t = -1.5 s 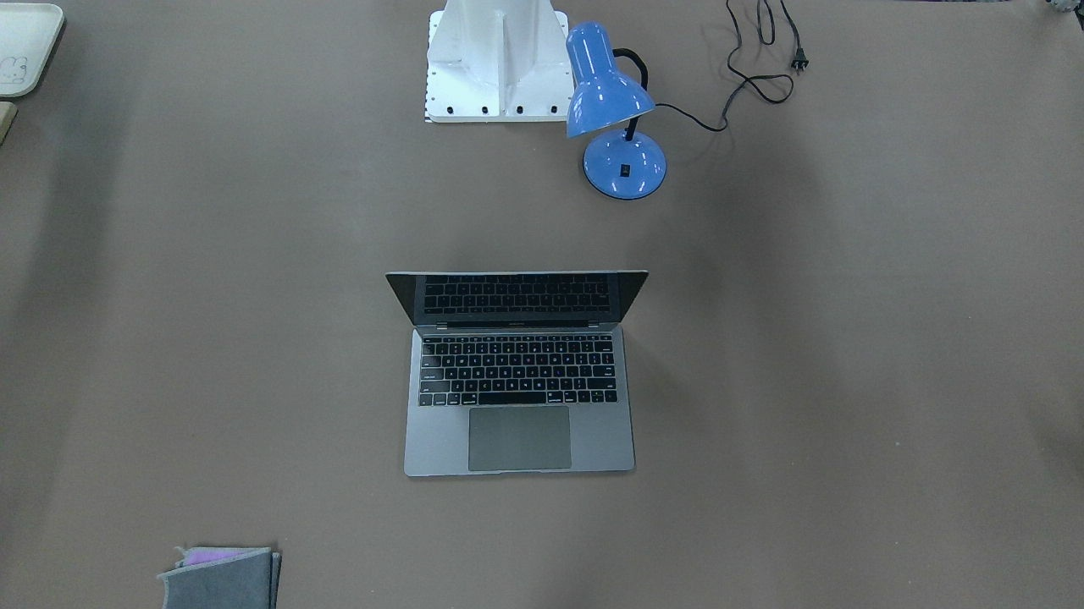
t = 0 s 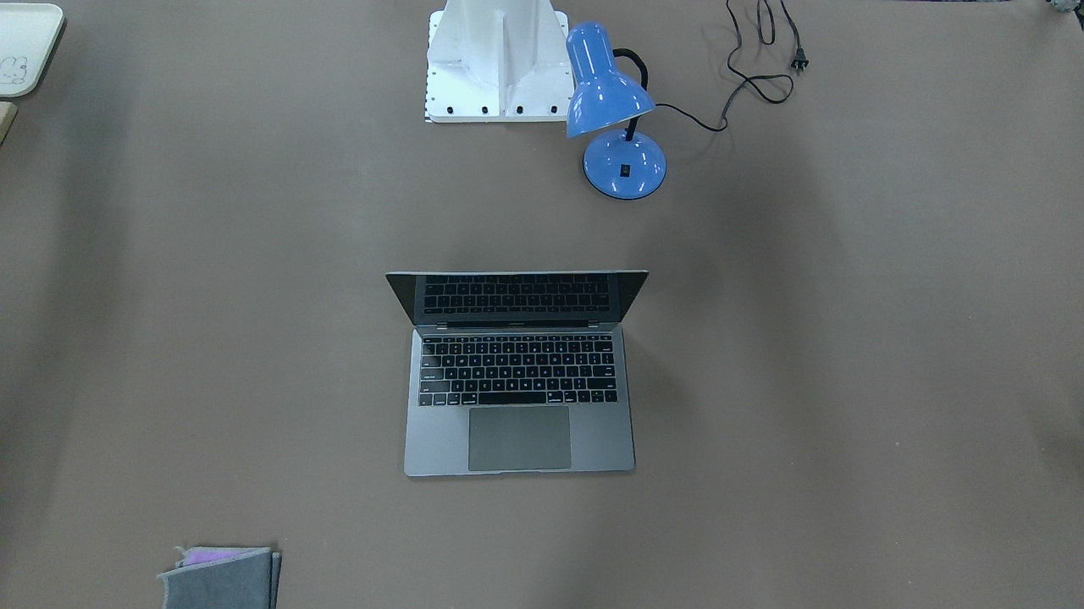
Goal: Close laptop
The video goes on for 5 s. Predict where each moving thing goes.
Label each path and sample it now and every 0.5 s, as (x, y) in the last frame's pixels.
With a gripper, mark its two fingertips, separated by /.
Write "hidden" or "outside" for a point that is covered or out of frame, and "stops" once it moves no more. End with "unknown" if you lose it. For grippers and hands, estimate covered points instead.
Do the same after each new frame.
robot's left gripper: outside outside outside (1053, 206)/(981, 183) (901, 218)/(832, 201) (758, 231)/(698, 220) (657, 232)/(644, 230) (626, 242)/(626, 242) (607, 240)/(607, 240) (597, 249)/(597, 249) (594, 271)/(594, 271)
robot's right gripper: outside outside outside outside (152, 186)/(80, 187) (295, 183)/(248, 180) (339, 178)/(338, 177) (383, 197)/(383, 197) (409, 228)/(409, 228) (424, 251)/(424, 251) (433, 269)/(433, 269)

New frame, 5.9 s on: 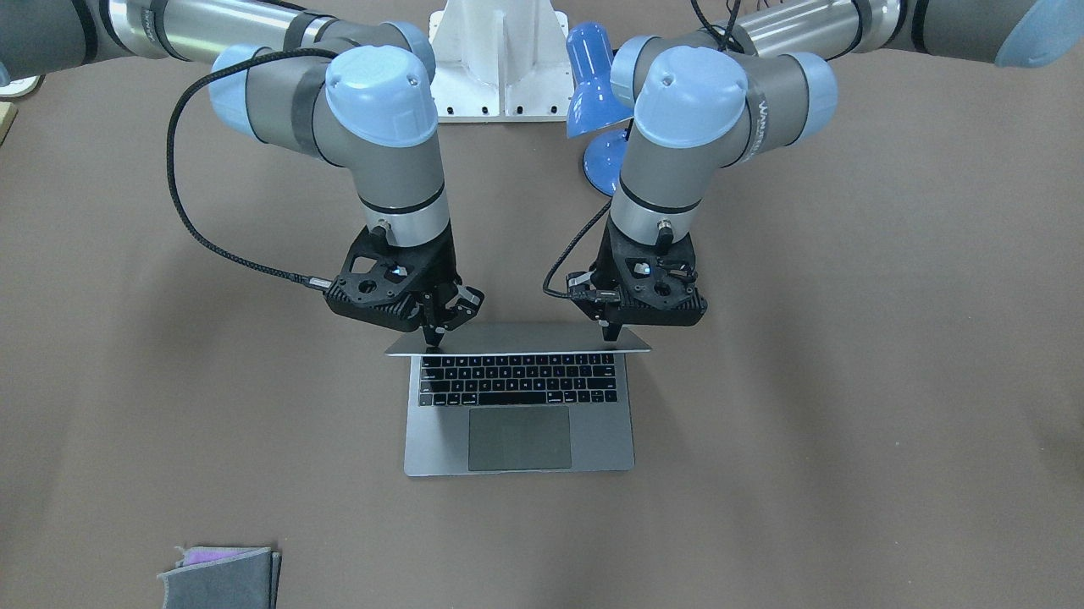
robot's left gripper: (608, 335)/(608, 335) (612, 391)/(612, 391) (627, 428)/(627, 428) (628, 448)/(628, 448) (621, 445)/(621, 445) (617, 441)/(617, 441) (614, 439)/(614, 439) (607, 421)/(598, 421) (705, 328)/(642, 322) (899, 258)/(816, 244) outside/(1022, 204)
robot's right gripper: (438, 338)/(438, 338) (444, 390)/(444, 390) (451, 418)/(451, 418) (454, 443)/(454, 443) (451, 458)/(451, 458) (454, 455)/(454, 455) (458, 453)/(458, 453) (442, 441)/(437, 440) (326, 358)/(273, 352) (108, 263)/(28, 266) outside

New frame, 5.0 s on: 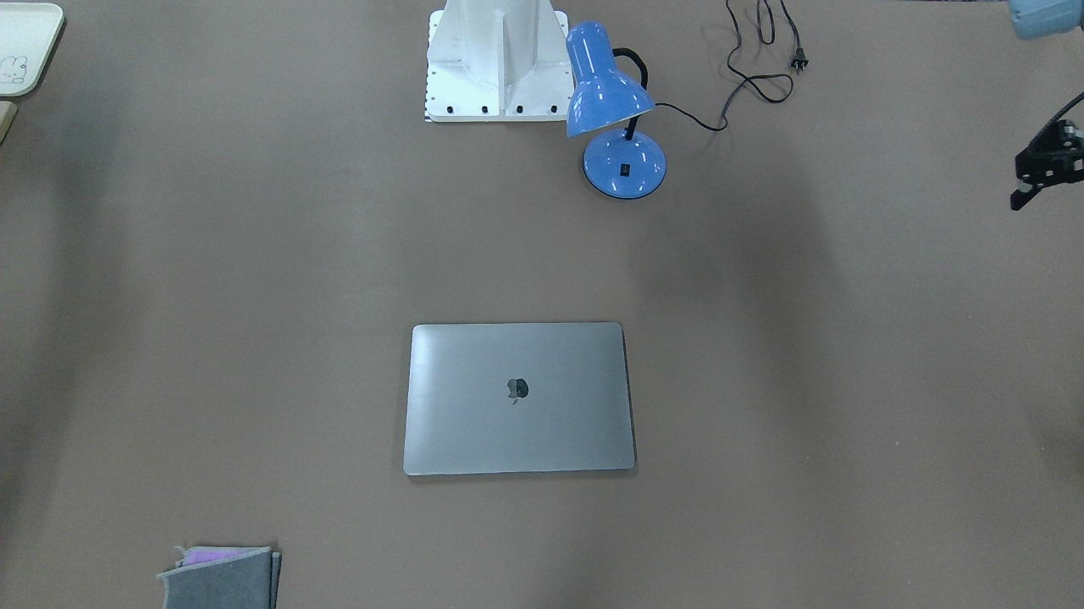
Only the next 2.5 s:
robot's left gripper: outside/(1014, 207) outside/(1061, 190) outside/(1076, 187) stops

